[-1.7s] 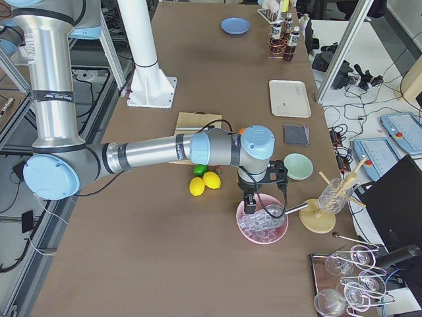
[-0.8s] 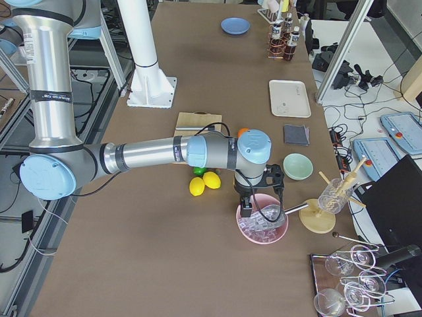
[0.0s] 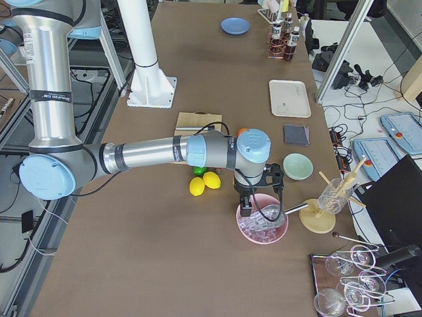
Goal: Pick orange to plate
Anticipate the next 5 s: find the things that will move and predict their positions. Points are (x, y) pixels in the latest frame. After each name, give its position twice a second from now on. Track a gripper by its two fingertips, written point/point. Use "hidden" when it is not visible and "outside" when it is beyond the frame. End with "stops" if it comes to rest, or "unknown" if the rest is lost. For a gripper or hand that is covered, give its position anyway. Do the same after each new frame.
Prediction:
robot's left gripper: outside outside outside outside outside outside outside outside outside outside outside/(237, 4)
robot's right gripper: (241, 189)/(243, 212) (241, 189)/(244, 212) (241, 189)/(243, 212) (242, 188)/(244, 212) (242, 187)/(244, 211) (242, 186)/(245, 209) (241, 186)/(244, 209) (241, 185)/(244, 208) (241, 184)/(244, 207) (242, 181)/(246, 205) (244, 176)/(248, 198)

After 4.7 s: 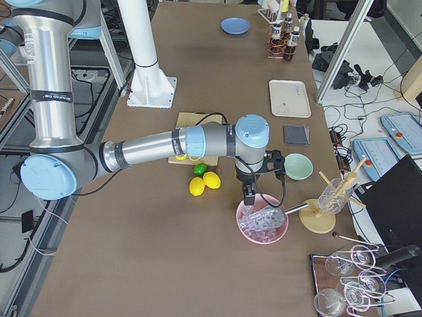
blue plate: (235, 26) (235, 26) (235, 26) (235, 26) (234, 26) (229, 26) (233, 25) (237, 23) (233, 38) (226, 58) (219, 78)
robot's left gripper: outside (239, 2)/(235, 7) (235, 8)/(232, 12) (233, 16)/(229, 19) (232, 20)/(229, 23) (231, 23)/(230, 24) (234, 22)/(234, 23) (238, 17)/(238, 17) (237, 22)/(237, 22) (232, 43)/(232, 43) (219, 70)/(219, 70)
robot's right gripper: (243, 179)/(247, 202) (246, 172)/(250, 195) (252, 160)/(256, 182) (252, 148)/(255, 169) (252, 145)/(255, 165) (252, 142)/(255, 163) (252, 141)/(255, 161) (252, 140)/(255, 160) (250, 140)/(253, 159) (249, 134)/(250, 153) (247, 129)/(247, 146)

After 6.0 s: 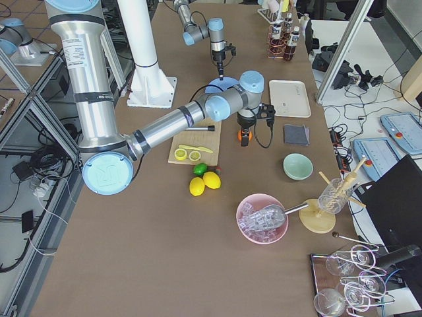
orange: (245, 135) (245, 135) (245, 135) (245, 135) (245, 135) (245, 131) (247, 124) (241, 113) (234, 102) (226, 91) (226, 90)
robot's left gripper: (221, 81)/(221, 82) (224, 79)/(225, 82) (232, 67)/(233, 71) (245, 53)/(243, 58) (253, 42)/(251, 48) (255, 36)/(254, 41) (258, 33)/(256, 38) (262, 22)/(259, 27) (264, 12)/(261, 18) (265, 7)/(261, 12) (257, 0)/(252, 5)
robot's right gripper: (244, 129)/(244, 145) (243, 127)/(243, 144) (244, 119)/(243, 134) (244, 116)/(243, 129) (245, 125)/(244, 139) (244, 128)/(243, 140) (246, 119)/(246, 129) (236, 96)/(235, 105) (222, 86)/(221, 94) (223, 85)/(221, 93) (226, 87)/(224, 95)

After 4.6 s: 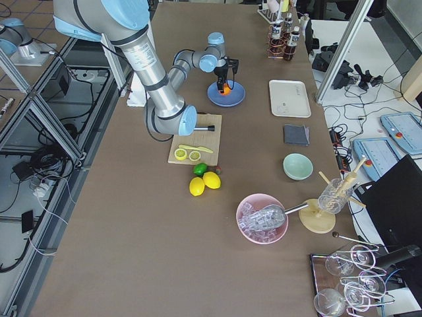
robot's left gripper: (265, 6)/(260, 12) outside/(250, 4) outside outside outside outside outside stops
robot's right gripper: (224, 85)/(222, 93) (226, 87)/(224, 95) (229, 82)/(226, 92) (243, 86)/(239, 98) (255, 122)/(255, 138) (247, 168)/(248, 190) (235, 198)/(233, 224) (240, 201)/(238, 226) (246, 198)/(243, 222) stops

